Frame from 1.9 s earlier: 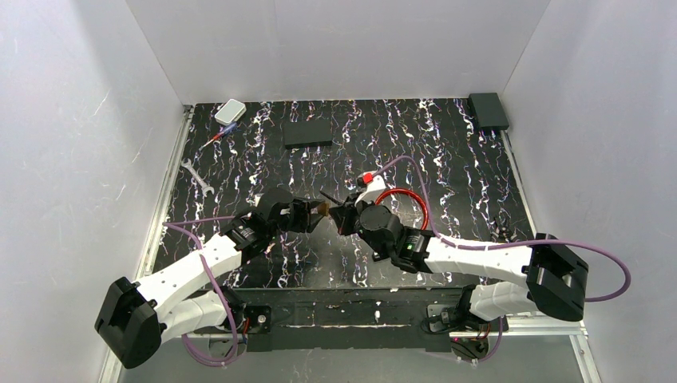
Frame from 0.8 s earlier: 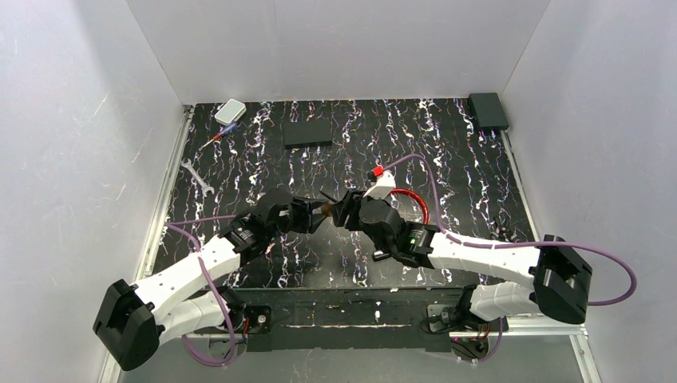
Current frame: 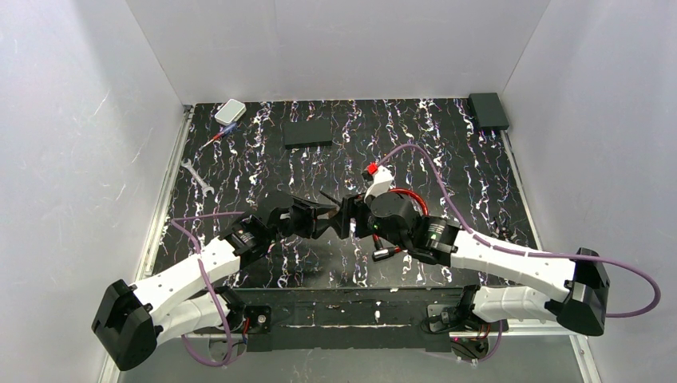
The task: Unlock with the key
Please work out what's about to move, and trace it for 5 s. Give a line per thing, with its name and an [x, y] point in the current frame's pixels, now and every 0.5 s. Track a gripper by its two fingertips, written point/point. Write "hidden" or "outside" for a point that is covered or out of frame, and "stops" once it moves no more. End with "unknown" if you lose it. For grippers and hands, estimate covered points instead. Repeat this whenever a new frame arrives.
right gripper: [338, 207]/[340, 233] [341, 213]/[342, 227] [342, 214]/[343, 225] [342, 214]/[343, 224] [341, 215]/[342, 224] [340, 216]/[341, 224] [339, 216]/[340, 224] [338, 217]/[339, 224] [334, 214]/[335, 221] stops

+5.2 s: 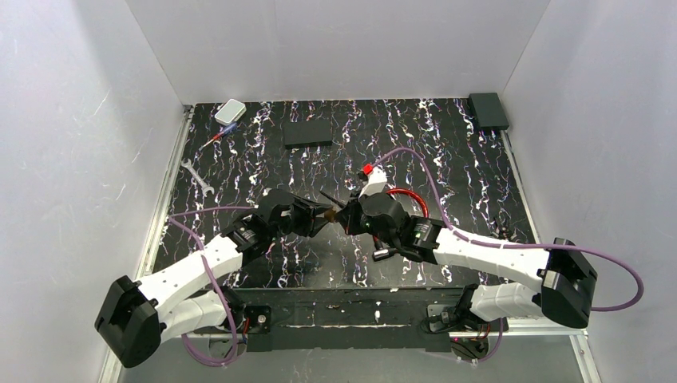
right gripper: [334, 213]/[335, 219] [337, 211]/[337, 217] [335, 210]/[335, 215] [330, 208]/[330, 213] [327, 206]/[327, 212] stops

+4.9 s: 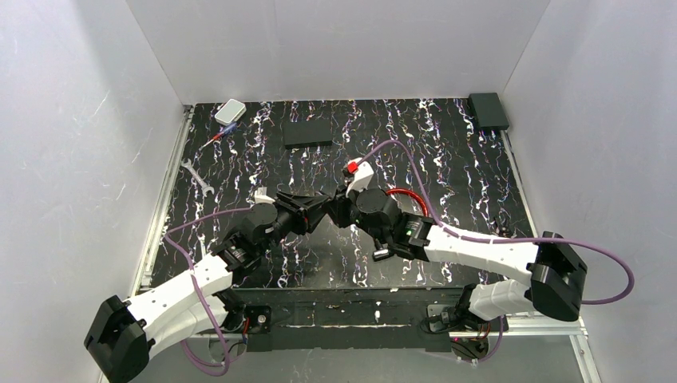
small brass padlock: hidden [341, 198] [337, 204] [333, 209] [332, 214] [332, 220] [317, 230] [313, 225] [328, 214] [325, 213] [311, 216]
left gripper: [330, 198]/[328, 207] [324, 196]/[322, 217] [327, 200]/[324, 216] [331, 204]/[328, 216] [332, 208]/[329, 221] [323, 207]/[318, 227] [324, 216]/[311, 237] [320, 217]/[309, 239] [308, 211]/[293, 232] [267, 207]/[266, 234] [236, 207]/[252, 238]
right gripper: [326, 202]/[327, 212] [341, 197]/[338, 206] [338, 203]/[334, 211] [335, 208]/[330, 216] [335, 212]/[332, 220] [335, 217]/[330, 226] [321, 227]/[317, 236] [319, 220]/[315, 230] [333, 210]/[329, 219] [329, 210]/[326, 219] [324, 208]/[320, 219]

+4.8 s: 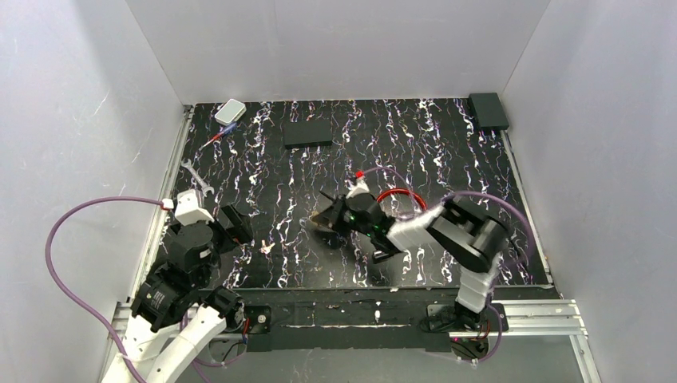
small brass padlock: [314, 217] [307, 215] [299, 213] [292, 212] stops
red cable lock: [400, 222] [400, 222] [400, 222] [400, 222] [400, 222] [400, 222] [390, 219] [380, 216] [376, 206] [373, 212] [365, 213]
orange-handled screwdriver: [346, 206] [346, 206] [346, 206] [346, 206] [346, 206] [346, 206] [338, 212] [330, 218] [317, 222] [301, 223] [299, 223]
left gripper: [235, 207]/[251, 238] [237, 206]/[253, 238] [240, 204]/[255, 237] [242, 203]/[257, 237] [236, 204]/[240, 235] [229, 205]/[220, 233] [218, 199]/[212, 229] [207, 194]/[204, 226] [202, 191]/[200, 224] [206, 191]/[207, 226] [235, 202]/[241, 226]
right gripper: [317, 214]/[315, 222] [331, 200]/[325, 216] [346, 186]/[335, 209] [365, 174]/[351, 204] [384, 209]/[378, 230] [389, 245]/[395, 259] [385, 243]/[392, 255] [380, 240]/[387, 251] [379, 228]/[387, 236] [381, 236]/[389, 244] [376, 237]/[385, 244]

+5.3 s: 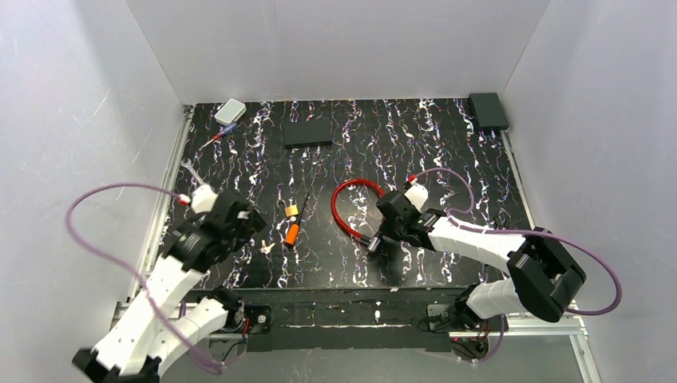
left gripper: [254, 210]/[263, 226] [280, 217]/[279, 243] [279, 227]/[275, 246] [274, 233]/[269, 249] [272, 233]/[267, 249] [270, 235]/[262, 249] [272, 235]/[265, 247] [274, 233]/[268, 246] [272, 233]/[264, 248] [266, 223]/[263, 243] [253, 200]/[264, 228]
right gripper: [373, 237]/[382, 244] [378, 239]/[386, 246] [381, 243]/[388, 249] [381, 244]/[388, 250] [380, 245]/[388, 251] [379, 246]/[386, 253] [379, 246]/[386, 253] [379, 246]/[386, 253] [378, 242]/[387, 249] [360, 232]/[369, 247] [319, 220]/[327, 247]

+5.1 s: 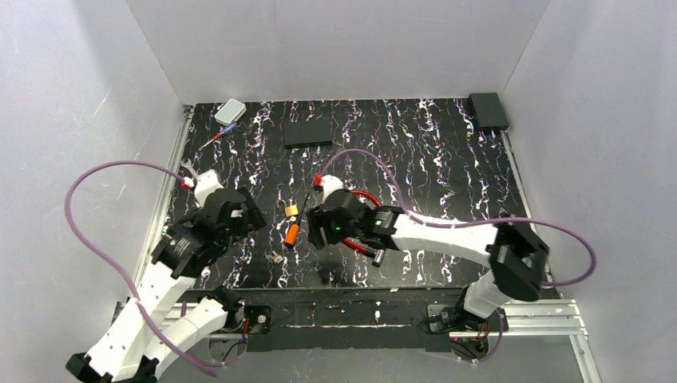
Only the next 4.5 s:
small silver keys: [275, 257] hidden hidden hidden hidden hidden hidden hidden hidden [354, 221]
left gripper: [250, 194]/[264, 224] [230, 202]/[249, 233] [210, 210]/[233, 241] [203, 213]/[227, 244] [203, 213]/[227, 244] [203, 212]/[228, 244] [213, 212]/[237, 245] [252, 215]/[260, 243] [301, 217]/[293, 235] [335, 218]/[329, 229]
right gripper: [309, 217]/[316, 248] [284, 229]/[292, 252] [260, 241]/[268, 256] [252, 246]/[261, 259] [256, 248]/[265, 259] [260, 249]/[269, 260] [271, 245]/[279, 255] [300, 233]/[305, 242] [335, 216]/[338, 223] [349, 215]/[352, 222]

